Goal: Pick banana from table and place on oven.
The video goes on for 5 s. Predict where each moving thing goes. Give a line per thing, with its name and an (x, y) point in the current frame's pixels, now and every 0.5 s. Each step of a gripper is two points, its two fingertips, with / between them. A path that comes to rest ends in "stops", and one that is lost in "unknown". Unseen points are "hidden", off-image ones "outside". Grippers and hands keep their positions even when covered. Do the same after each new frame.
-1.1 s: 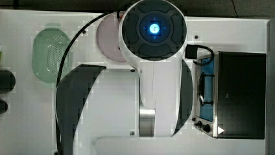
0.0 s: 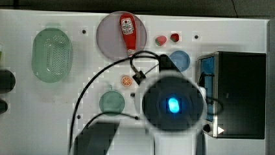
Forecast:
gripper: (161, 106)/(143, 83) (152, 104)/(139, 87) (150, 94)/(138, 79) (145, 102)/(134, 89) (142, 102)/(135, 94) (140, 94)/(137, 89) (142, 93)/(137, 88) (153, 91)/(147, 83) (209, 90)/(203, 82) (249, 102)/(242, 95) (257, 107)/(247, 98)

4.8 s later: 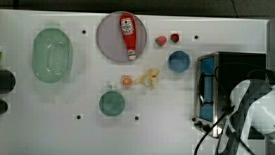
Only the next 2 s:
gripper: (251, 109)/(244, 102) (262, 102)/(243, 87) (268, 102)/(245, 87) (268, 113)/(240, 92) (204, 103)/(178, 73)

